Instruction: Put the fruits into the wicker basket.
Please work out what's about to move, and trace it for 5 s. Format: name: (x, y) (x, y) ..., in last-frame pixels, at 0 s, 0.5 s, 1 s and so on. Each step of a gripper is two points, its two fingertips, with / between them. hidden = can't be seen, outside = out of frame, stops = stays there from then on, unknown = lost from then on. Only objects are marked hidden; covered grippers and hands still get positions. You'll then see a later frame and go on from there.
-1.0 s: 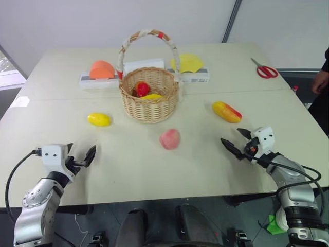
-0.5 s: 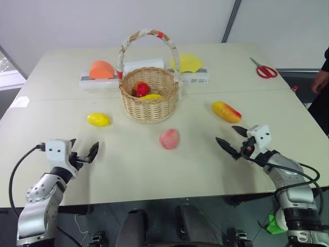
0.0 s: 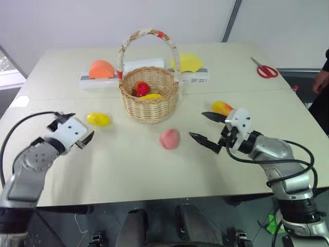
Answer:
yellow lemon: (99, 119) (104, 116) (106, 112) (123, 92) (141, 89) (159, 87) (163, 86) (162, 85) (161, 85) (158, 85) (155, 85)
pink peach: (170, 139) (174, 139) (174, 139) (175, 138) (174, 138) (174, 138) (171, 125) (168, 105) (167, 93) (163, 93) (160, 93)
red and yellow mango: (227, 112) (232, 113) (232, 113) (233, 112) (233, 112) (232, 112) hidden hidden (230, 110) (227, 110) (209, 93)
wicker basket: (150, 85) (155, 84) (154, 84) (156, 83) (156, 83) (155, 83) (154, 83) (154, 83) (152, 82) (149, 82) (146, 83)
left gripper: (76, 114)/(94, 131) (98, 107)/(107, 123) (100, 107)/(110, 117) (110, 99)/(121, 111) (119, 113)/(129, 129) (127, 128)/(138, 146) (131, 127)/(143, 145) (133, 121)/(147, 138) (140, 118)/(155, 135) (153, 121)/(166, 141) (138, 117)/(153, 135)
right gripper: (189, 133)/(201, 113) (175, 136)/(186, 114) (176, 140)/(187, 117) (174, 139)/(185, 117) (169, 141)/(181, 123) (165, 143)/(177, 128) (164, 125)/(177, 112) (163, 97)/(179, 81) (187, 95)/(203, 79) (218, 114)/(229, 104) (204, 99)/(214, 86)

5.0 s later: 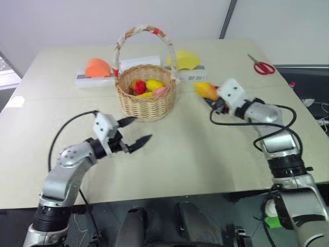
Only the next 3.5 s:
yellow lemon: (155, 85) hidden (159, 85) (156, 84) (155, 84) (183, 87) (218, 89) (252, 91)
pink peach: (160, 93) hidden (165, 93) (162, 92) (162, 91) (190, 95) (223, 97) (256, 99)
red and yellow mango: (209, 93) (148, 79) (141, 88) (139, 87) (138, 86) (168, 88) (202, 86) (236, 85)
wicker basket: (146, 83) (149, 83) (150, 82) (147, 81) (147, 80) (177, 83) (214, 84) (250, 85)
left gripper: (138, 117)/(153, 135) (126, 115)/(143, 130) (119, 114)/(137, 128) (112, 119)/(130, 131) (112, 121)/(130, 132) (111, 121)/(129, 132) (109, 121)/(127, 131) (108, 121)/(126, 131)
right gripper: (204, 99)/(214, 86) (146, 87)/(155, 77) (153, 86)/(169, 61) (170, 88)/(179, 72) (173, 76)/(174, 65) (192, 86)/(199, 75) (216, 98)/(228, 87) (240, 109)/(258, 99)

